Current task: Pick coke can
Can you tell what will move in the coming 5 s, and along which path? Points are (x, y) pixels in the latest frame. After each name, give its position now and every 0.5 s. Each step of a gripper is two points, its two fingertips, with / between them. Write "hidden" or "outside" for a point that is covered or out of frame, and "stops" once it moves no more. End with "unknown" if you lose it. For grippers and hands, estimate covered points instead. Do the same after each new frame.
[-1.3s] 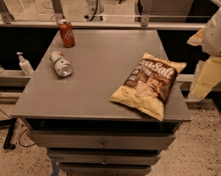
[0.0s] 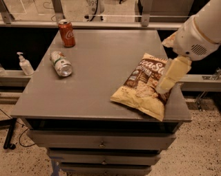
robot gripper with yellow fingers: (159, 91)/(163, 43) (135, 84)/(144, 42) (113, 75)/(125, 38) (107, 74)/(121, 38) (95, 69)/(110, 35) (80, 61)/(96, 30) (66, 54)/(82, 25) (61, 48)/(78, 23) (58, 44)/(73, 22) (57, 39)/(68, 24) (60, 35)/(65, 27)

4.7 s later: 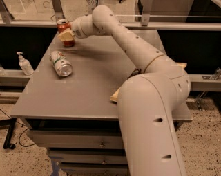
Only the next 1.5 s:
red coke can: (66, 33) (67, 31) (67, 29) (80, 19)
robot gripper with yellow fingers: (58, 37)/(66, 26) (60, 34)/(66, 26) (61, 33)/(67, 24) (74, 23)/(80, 14)

